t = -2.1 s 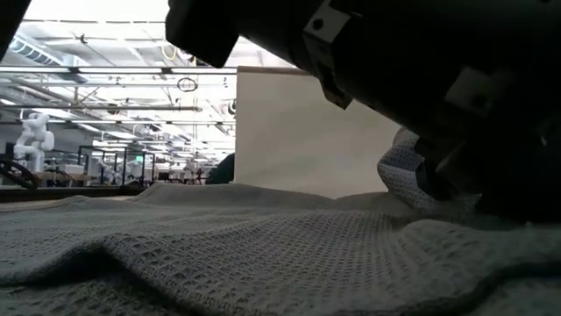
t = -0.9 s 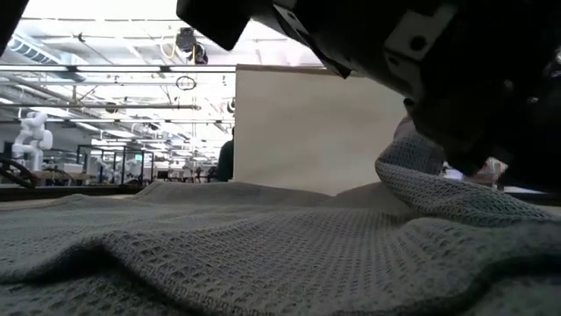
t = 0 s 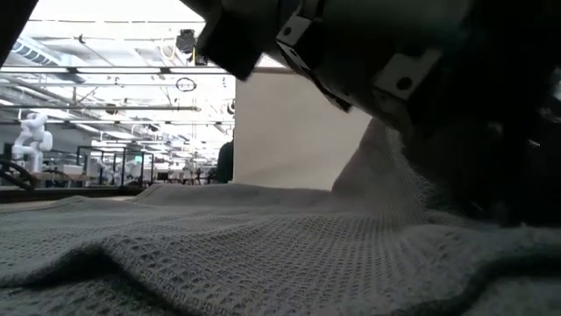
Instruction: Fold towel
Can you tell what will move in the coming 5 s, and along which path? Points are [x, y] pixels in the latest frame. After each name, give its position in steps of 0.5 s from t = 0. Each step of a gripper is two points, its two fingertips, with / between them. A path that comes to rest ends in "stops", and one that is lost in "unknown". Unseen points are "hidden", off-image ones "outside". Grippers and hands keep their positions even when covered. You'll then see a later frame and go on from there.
grey waffle-weave towel: [289, 233] [289, 238] [289, 239] [289, 239] [289, 239] [289, 239] [291, 238] [298, 231] [301, 219] [303, 208] [305, 204]
robot's left gripper: outside outside [484, 258]/[524, 313] [437, 197]/[452, 215] [482, 126]/[532, 71] [542, 86]/outside outside outside [484, 13]/outside outside [419, 40]/[495, 14]
robot's right gripper: [421, 47]/[414, 55] outside/[424, 4] outside/[540, 5] outside outside outside outside [527, 44]/[526, 44] [440, 36]/[440, 36] [429, 38]/[429, 38] [429, 35]/[429, 35]

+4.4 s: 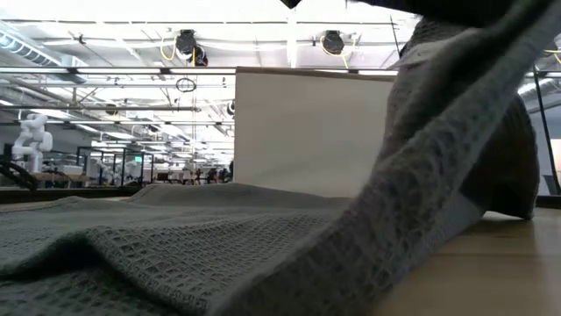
grey waffle-weave towel: [302, 209] [304, 205] [306, 201] [299, 194] [294, 187] [294, 184] [294, 181] [287, 173] [267, 145] [265, 138] [261, 129]
robot's left gripper: [502, 9]/outside [466, 41]/outside outside [421, 12]/outside [380, 63]/[433, 49] [375, 75]/[392, 73] [384, 50]/[384, 50] [379, 36]/[379, 36] outside outside outside
robot's right gripper: [430, 38]/[430, 38] [429, 35]/[429, 35] [425, 48]/[425, 48] [399, 63]/[399, 63] [385, 59]/[385, 59] [391, 67]/[391, 67] [473, 141]/[446, 144] [547, 199]/[496, 186] [527, 215]/[492, 197] [498, 239]/[476, 216] [478, 228]/[466, 208]

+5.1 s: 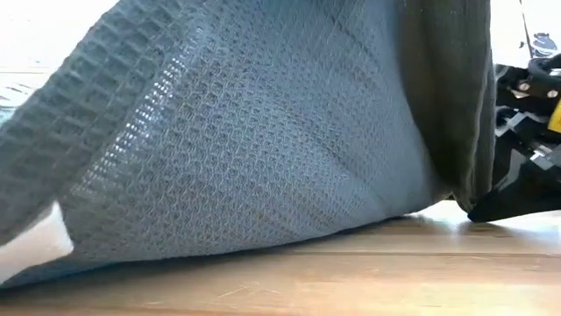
grey waffle-weave towel: [259, 127] [253, 125] [247, 123] [247, 123] [250, 123] [252, 123] [252, 121] [257, 118] stops
robot's right gripper: [474, 224]/[465, 206] [477, 219]/[477, 218] [497, 211]/[496, 210] [541, 226]/[513, 205] [559, 228]/[532, 208] [519, 203]/[495, 186] [525, 203]/[497, 189] [502, 213]/[481, 197] [494, 216]/[487, 203] [490, 224]/[488, 221] [488, 226]/[486, 222]

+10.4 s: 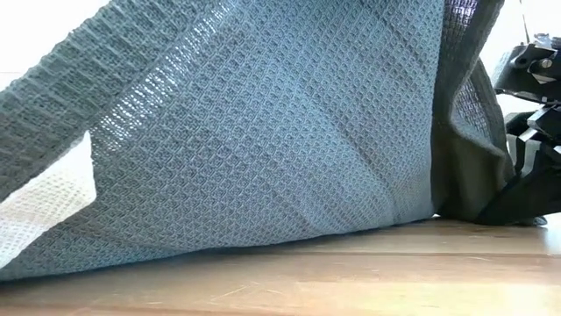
grey waffle-weave towel: [261, 126] [251, 128] [241, 130] [260, 145] [267, 154] [256, 156] [226, 175] [212, 194] [219, 213] [230, 231] [232, 235]
robot's right gripper: [483, 224]/[481, 221] [462, 220]/[461, 217] [458, 224]/[456, 221] [533, 182]/[533, 182] outside [540, 37]/[540, 37] [386, 117]/[386, 117] [314, 145]/[311, 144] [297, 158]/[279, 147] [334, 178]/[310, 163] [472, 172]/[408, 160]

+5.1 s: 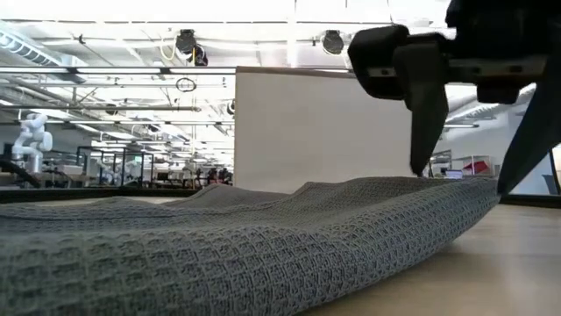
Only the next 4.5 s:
grey waffle-weave towel: [232, 235] [228, 240] [224, 235] [219, 230] [221, 233] [223, 236] [241, 186] [263, 122] [274, 126] [276, 135]
robot's right gripper: [491, 185]/[417, 170] [456, 243]/[405, 225] [441, 246]/[431, 242] [415, 239]/[411, 238] [412, 239]/[408, 237] [424, 233]/[423, 233] [492, 181]/[492, 181] [509, 69]/[509, 69] outside [526, 56]/[526, 56]

